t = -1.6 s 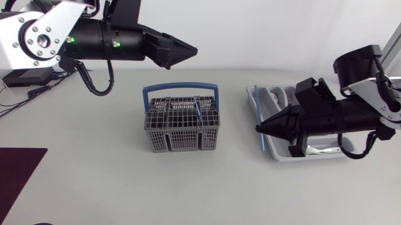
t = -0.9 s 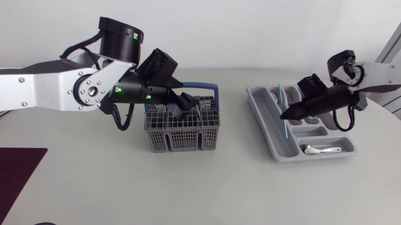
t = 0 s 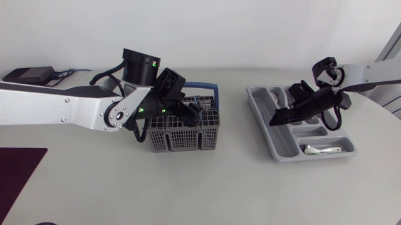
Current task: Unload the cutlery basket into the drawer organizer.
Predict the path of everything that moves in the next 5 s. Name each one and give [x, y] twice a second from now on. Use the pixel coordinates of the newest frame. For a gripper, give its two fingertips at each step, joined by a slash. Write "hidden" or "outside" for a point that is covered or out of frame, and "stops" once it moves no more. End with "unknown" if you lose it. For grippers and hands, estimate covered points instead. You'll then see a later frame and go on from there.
gray cutlery basket with blue handle: [182, 119] [182, 118] [182, 117] [182, 117] [183, 117] [191, 113] stops
robot's left gripper: [184, 98]/[204, 114] [184, 101]/[203, 113] [187, 109]/[203, 118] [190, 107]/[204, 114] [196, 109]/[202, 111] [203, 107]/[205, 108] [203, 108]/[205, 109] [192, 101]/[211, 113] [161, 92]/[179, 101] [176, 99]/[179, 100] [182, 103]/[183, 104]
robot's right gripper: [269, 126]/[285, 124] [269, 126]/[286, 123] [271, 127]/[287, 124] [272, 128]/[287, 125] [275, 128]/[290, 124] [276, 130]/[291, 126] [274, 132]/[288, 126] [258, 135]/[271, 120] [231, 130]/[234, 125] [218, 122]/[218, 122] [213, 123]/[213, 123]

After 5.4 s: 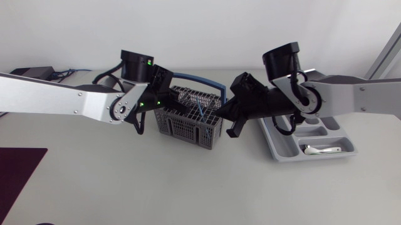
robot's left gripper: [179, 97]/[181, 98] [176, 100]/[190, 107] [182, 98]/[201, 108] [190, 96]/[210, 105] [191, 103]/[211, 112] [192, 106]/[209, 113] [192, 105]/[207, 112] [195, 105]/[205, 110] [197, 106]/[202, 109] [201, 108]/[202, 108] [201, 106]/[202, 106]
robot's right gripper: [215, 115]/[215, 115] [228, 123]/[239, 106] [248, 130]/[262, 111] [253, 136]/[266, 116] [255, 139]/[268, 119] [257, 141]/[270, 121] [258, 141]/[271, 121] [258, 141]/[271, 121] [258, 141]/[271, 121] [258, 141]/[271, 121] [255, 143]/[267, 122]

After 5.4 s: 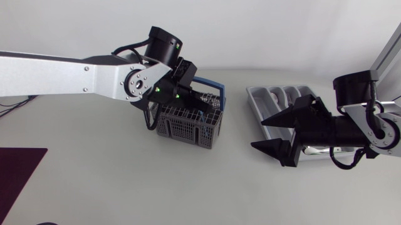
blue chopstick: [203, 117] [203, 115] [202, 110] [200, 101] [197, 91] [217, 112] [229, 121] [231, 122] [231, 124] [262, 114] [275, 115]
robot's left gripper: [200, 106]/[201, 106] [200, 103]/[201, 103] [198, 93]/[199, 94] [192, 77]/[193, 78] [184, 66]/[185, 66] [212, 93]/[213, 94] [226, 103]/[227, 104] [226, 102]/[227, 103] [224, 101]/[228, 103] [173, 50]/[198, 60] [156, 79]/[179, 94]
robot's right gripper: [250, 146]/[261, 124] [248, 147]/[260, 125] [246, 149]/[257, 126] [242, 152]/[253, 128] [239, 150]/[251, 123] [232, 146]/[244, 114] [223, 139]/[231, 119] [226, 130]/[228, 126] [228, 131]/[228, 130] [256, 126]/[257, 125] [275, 120]/[276, 119]

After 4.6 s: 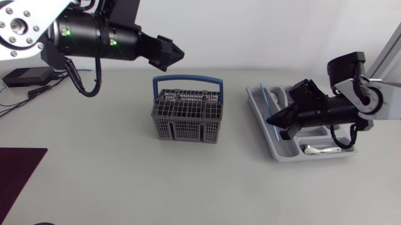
blue chopstick: [270, 112] [276, 116] [270, 126] stops
gray cutlery basket with blue handle: [187, 111] [187, 111] [187, 111] [187, 111] [187, 111] [188, 112] [191, 117] stops
robot's left gripper: [162, 52]/[188, 63] [156, 80]/[179, 97] [149, 88]/[172, 104] [151, 95]/[162, 103] [165, 105]/[167, 106] [168, 110]/[169, 110] [170, 119]/[171, 119] [167, 119]/[167, 120] [123, 93]/[137, 103] [79, 100]/[109, 114] [60, 109]/[96, 124]
robot's right gripper: [266, 123]/[266, 122] [273, 123]/[276, 122] [261, 115]/[278, 109] [225, 113]/[231, 107] [214, 107]/[215, 107] [215, 113]/[215, 113] [221, 122]/[221, 122] [228, 122]/[228, 122] [250, 113]/[264, 101] [297, 116]/[327, 102] [314, 127]/[350, 116]

